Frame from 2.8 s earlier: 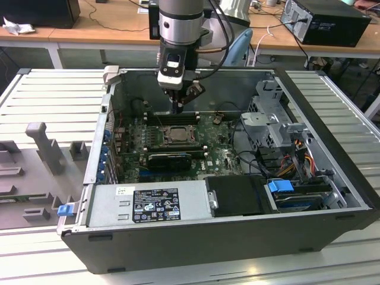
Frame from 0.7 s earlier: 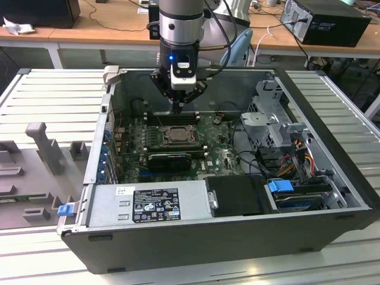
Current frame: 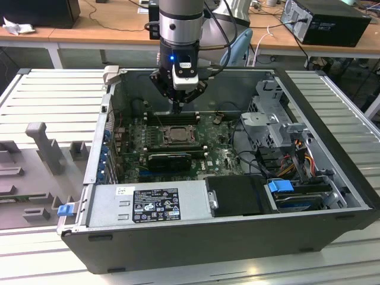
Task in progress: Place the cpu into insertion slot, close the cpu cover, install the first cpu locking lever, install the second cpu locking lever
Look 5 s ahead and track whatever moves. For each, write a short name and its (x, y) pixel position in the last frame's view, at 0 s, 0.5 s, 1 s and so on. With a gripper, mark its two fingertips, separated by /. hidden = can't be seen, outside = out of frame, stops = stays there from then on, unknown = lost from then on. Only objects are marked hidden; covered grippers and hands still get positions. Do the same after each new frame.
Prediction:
gripper: (177, 114)/(177, 114) (177, 114)/(177, 114) (177, 114)/(177, 114) (177, 114)/(177, 114) (177, 114)/(177, 114) (177, 114)/(176, 114) (171, 111)/(171, 111) (164, 112)/(164, 112) (153, 115)/(153, 115) (149, 116)/(148, 116) (148, 114)/(148, 114)

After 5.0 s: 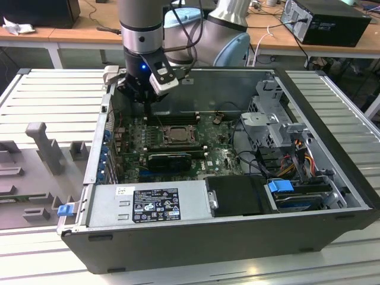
metal CPU locking lever: (160, 120) (160, 120) (161, 119) (163, 118) (167, 119) (172, 120) stops
gripper: (148, 114)/(148, 114) (150, 112)/(149, 112) (155, 112)/(154, 112) (160, 112)/(159, 112) (165, 112)/(165, 112) (170, 112)/(170, 112) (173, 110)/(172, 111) (173, 112)/(172, 112) stops

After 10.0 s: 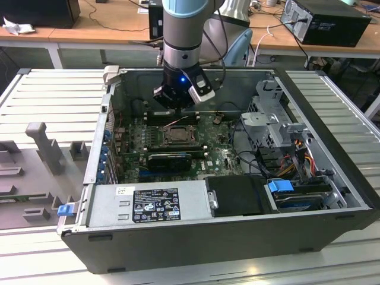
gripper: (178, 118)/(177, 118) (180, 118)/(179, 118) (181, 119)/(181, 119) (182, 119)/(181, 119) (182, 119)/(181, 119) (182, 120)/(182, 120) (183, 120)/(182, 120) (183, 122)/(183, 122) stops

